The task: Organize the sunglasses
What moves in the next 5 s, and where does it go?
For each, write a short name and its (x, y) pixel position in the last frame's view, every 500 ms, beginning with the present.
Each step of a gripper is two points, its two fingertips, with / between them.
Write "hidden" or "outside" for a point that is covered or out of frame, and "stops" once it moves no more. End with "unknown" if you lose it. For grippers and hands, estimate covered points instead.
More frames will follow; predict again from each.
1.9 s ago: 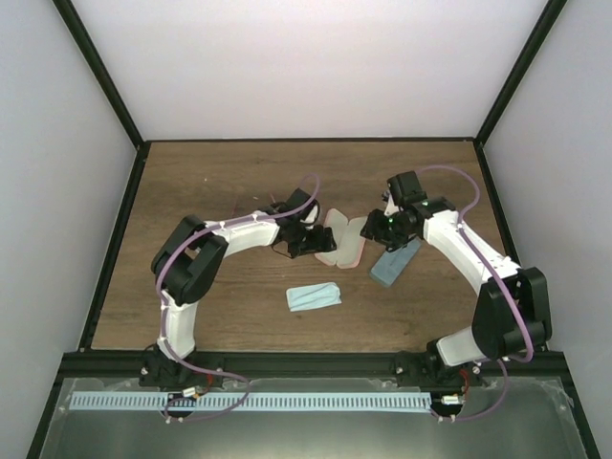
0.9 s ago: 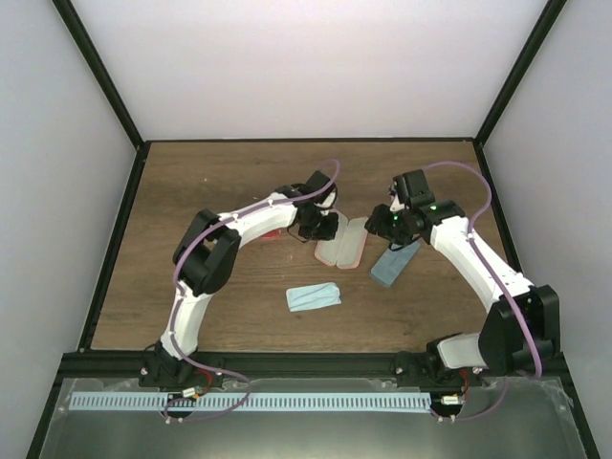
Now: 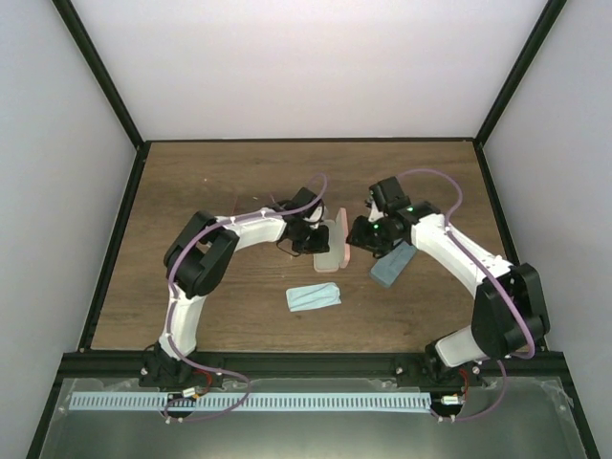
robot's left gripper: (327, 251)/(327, 251) (336, 265)/(337, 264) (330, 250)/(337, 249) (312, 246)/(313, 247) (308, 252)/(309, 252) (310, 256)/(312, 255) (306, 256)/(313, 256) (302, 258)/(313, 258) (301, 257)/(318, 257) (303, 254)/(323, 255) (281, 271)/(300, 274)
robot's right gripper: (347, 241)/(359, 245) (344, 251)/(354, 254) (347, 265)/(355, 267) (341, 269)/(349, 271) (336, 251)/(343, 253) (334, 232)/(342, 234) (341, 237)/(349, 239) (341, 236)/(350, 238) (341, 235)/(350, 237) (345, 238)/(354, 240) (344, 263)/(355, 264)

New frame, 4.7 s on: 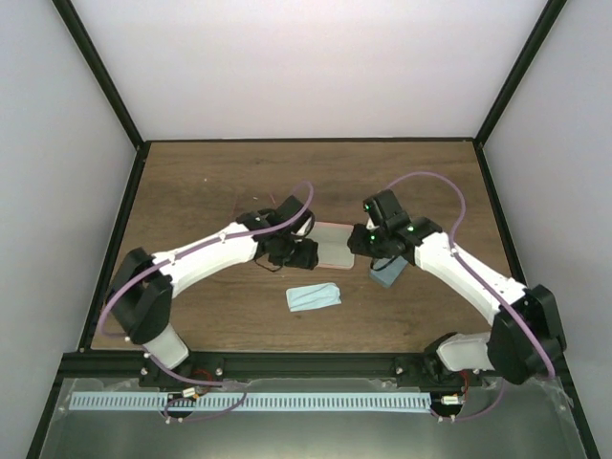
light blue cleaning cloth: (314, 296) (314, 296) (314, 296) (314, 296) (313, 297) (312, 295) (312, 289) (312, 270) (317, 256) (322, 252) (323, 252)
robot's left gripper: (297, 260)/(317, 262) (268, 294)/(293, 297) (276, 302)/(301, 303) (285, 302)/(302, 303) (292, 303)/(300, 303) (294, 302)/(295, 302) (299, 289)/(300, 289) (297, 273)/(297, 273) (302, 256)/(303, 256) stops
robot's right gripper: (349, 243)/(359, 245) (332, 281)/(347, 282) (331, 293)/(347, 293) (327, 297)/(342, 297) (326, 298)/(334, 299) (330, 299)/(330, 299) (327, 287)/(327, 287) (326, 273)/(326, 273) (332, 254)/(332, 254) (339, 248)/(339, 248) (342, 252)/(342, 252)

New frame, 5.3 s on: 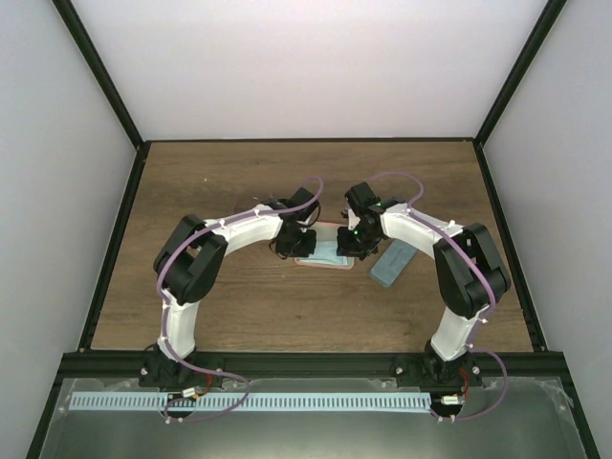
red sunglasses: (255, 226) (255, 226) (255, 226) (255, 226) (255, 226) (255, 226) (255, 227) (253, 237) (251, 248) (248, 254) (248, 256)
robot's left gripper: (304, 254)/(308, 254) (299, 253)/(314, 253) (284, 239)/(299, 241) (224, 214)/(255, 206) (230, 186)/(231, 186) (246, 210)/(246, 210) (248, 231)/(249, 231) (250, 234)/(251, 234) (243, 259)/(244, 259) (238, 269)/(239, 269) (228, 255)/(245, 253)
robot's right gripper: (339, 253)/(346, 254) (339, 248)/(347, 249) (328, 224)/(336, 225) (298, 190)/(305, 191) (288, 201)/(288, 201) (285, 202)/(285, 202) (282, 207)/(283, 207) (272, 211)/(273, 211) (270, 230)/(271, 230) (269, 234)/(271, 233) (264, 228)/(268, 227)

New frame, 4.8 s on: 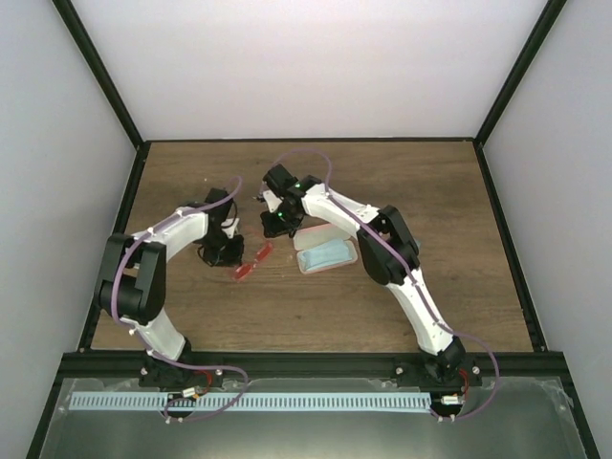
robot's left gripper: (235, 264)/(241, 264) (219, 246)/(223, 245) (188, 260)/(211, 250) (193, 262)/(219, 249) (203, 258)/(227, 246) (211, 252)/(227, 245) (220, 252)/(237, 244) (239, 249)/(258, 239) (223, 231)/(243, 224) (224, 223)/(224, 223) (219, 243)/(219, 243)
robot's right gripper: (266, 235)/(269, 235) (252, 228)/(255, 227) (238, 250)/(256, 244) (243, 253)/(267, 250) (251, 264)/(271, 261) (255, 261)/(266, 259) (254, 261)/(264, 259) (259, 258)/(269, 256) (252, 258)/(262, 257) (250, 263)/(259, 262) (249, 262)/(258, 262)

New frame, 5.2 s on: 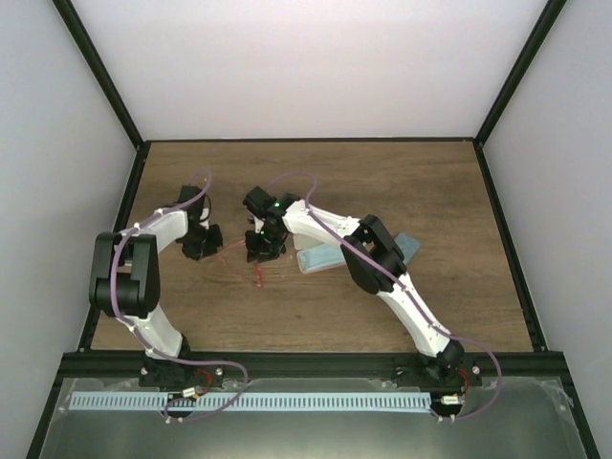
red sunglasses: (250, 262) (256, 264) (260, 265) (259, 268) (256, 271) (255, 271) (254, 272) (253, 273) (248, 274) (249, 275) (264, 281)
robot's left gripper: (216, 251)/(217, 251) (231, 266)/(232, 266) (241, 262)/(241, 262) (244, 259)/(244, 259) (230, 255)/(234, 253) (213, 245)/(222, 239) (211, 254)/(220, 249) (213, 261)/(222, 255) stops
robot's right gripper: (249, 262)/(258, 262) (248, 262)/(256, 262) (250, 265)/(258, 265) (251, 264)/(269, 264) (248, 267)/(273, 265) (228, 263)/(261, 259) (227, 272)/(260, 267) (233, 278)/(262, 271) (243, 277)/(256, 274) (246, 277)/(254, 275) (260, 280)/(268, 278)

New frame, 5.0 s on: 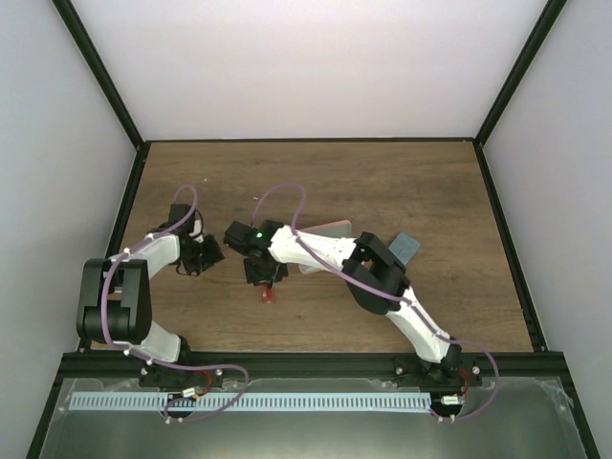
red sunglasses: (265, 281) (258, 284) (251, 287) (245, 288) (245, 288) (245, 288) (251, 281) (256, 273) (276, 266) (306, 260) (336, 254)
robot's left gripper: (215, 262)/(223, 256) (221, 247)/(230, 241) (216, 249)/(226, 243) (210, 254)/(220, 247) (208, 271)/(219, 264) (209, 277)/(216, 271) (209, 280)/(215, 274) (210, 280)/(226, 264) (209, 263)/(223, 244) (213, 230)/(227, 212) (243, 207)/(261, 193)
robot's right gripper: (262, 279)/(270, 278) (278, 259)/(287, 260) (249, 284)/(258, 284) (239, 276)/(261, 278) (251, 266)/(267, 265) (234, 280)/(254, 274) (250, 291)/(263, 286) (253, 282)/(259, 281) (263, 267)/(268, 266) (304, 247)/(308, 249) (335, 253)/(336, 258)

